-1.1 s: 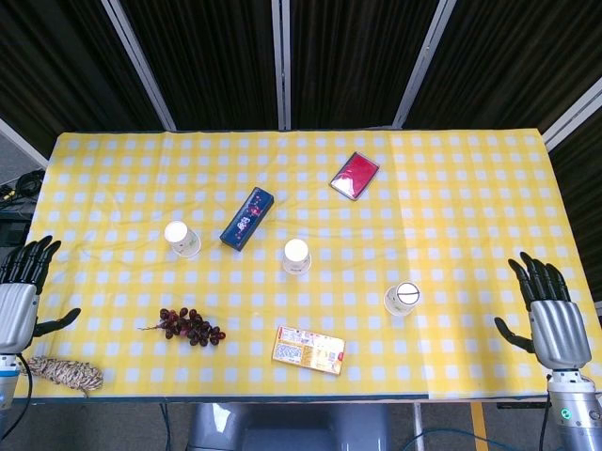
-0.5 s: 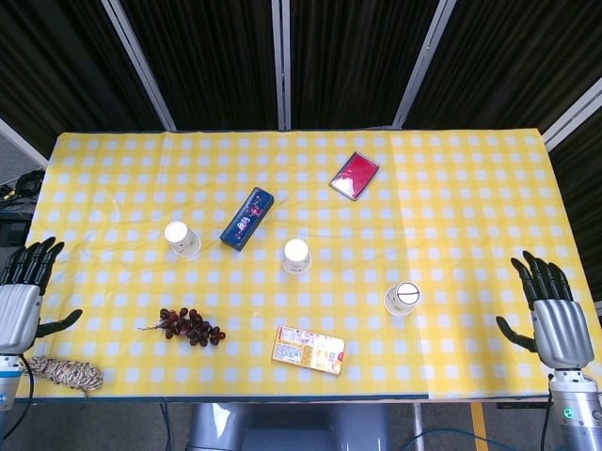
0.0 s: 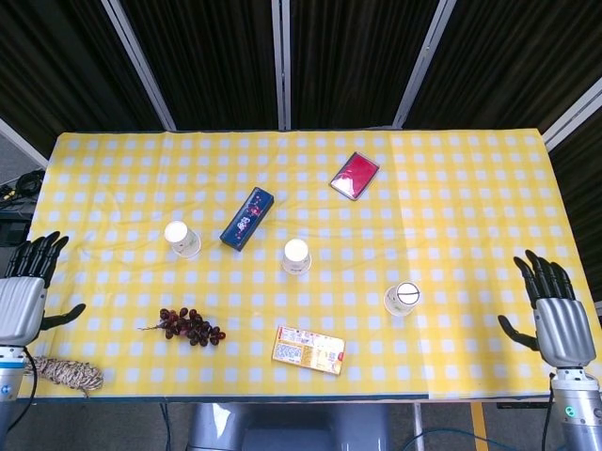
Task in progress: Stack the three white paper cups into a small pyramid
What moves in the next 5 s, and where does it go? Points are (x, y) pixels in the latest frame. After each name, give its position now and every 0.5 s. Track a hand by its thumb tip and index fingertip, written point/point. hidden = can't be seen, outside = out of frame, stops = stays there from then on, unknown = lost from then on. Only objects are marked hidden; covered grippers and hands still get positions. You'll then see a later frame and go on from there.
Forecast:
white paper cup: (182, 240) (182, 240) (182, 240) (183, 239) (186, 238) (207, 235) (248, 244) (262, 248) (272, 256) stops
left robot hand: (85, 305)/(68, 237) (117, 269)/(120, 214) (150, 243)/(160, 201) (167, 244)/(177, 211) (174, 243)/(182, 217) (193, 242)/(204, 216) (233, 249)/(247, 223) (249, 253)/(263, 227) (260, 262)/(276, 230) (231, 269)/(249, 213) (164, 271)/(168, 207)
right robot hand: (499, 316)/(514, 257) (508, 310)/(527, 251) (515, 306)/(535, 248) (519, 304)/(540, 246) (517, 304)/(538, 247) (518, 304)/(540, 246) (522, 303)/(546, 245) (524, 303)/(549, 245) (524, 303)/(549, 245) (521, 303)/(545, 246) (500, 301)/(516, 247)

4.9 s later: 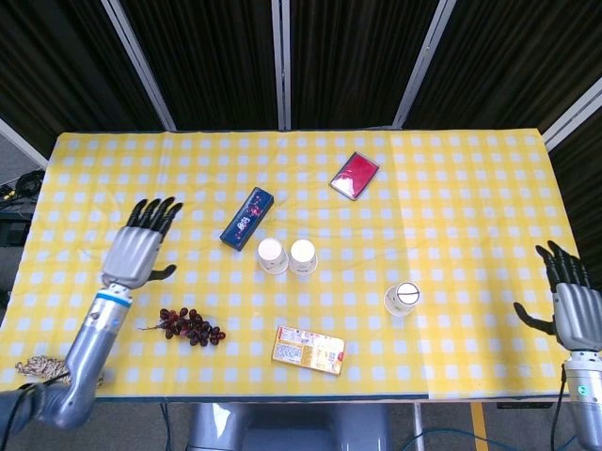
white paper cup with black line: (402, 299) (402, 299) (402, 299) (402, 299) (402, 299) (388, 284) (352, 246) (308, 242) (288, 247) stops
left robot hand: (175, 267)/(182, 204) (119, 286)/(112, 219) (115, 285)/(106, 217) (118, 286)/(110, 218) (119, 286)/(111, 219) (118, 285)/(110, 218) (115, 282)/(105, 215) (112, 280)/(102, 213) (110, 279)/(99, 210) stops
right robot hand: (515, 303)/(536, 246) (440, 294)/(437, 248) (395, 301)/(386, 258) (396, 308)/(387, 271) (406, 311)/(400, 278) (394, 296)/(390, 268) (361, 260)/(355, 229) (316, 254)/(308, 225) (295, 258)/(285, 230) (292, 259)/(282, 231) (298, 259)/(283, 214)

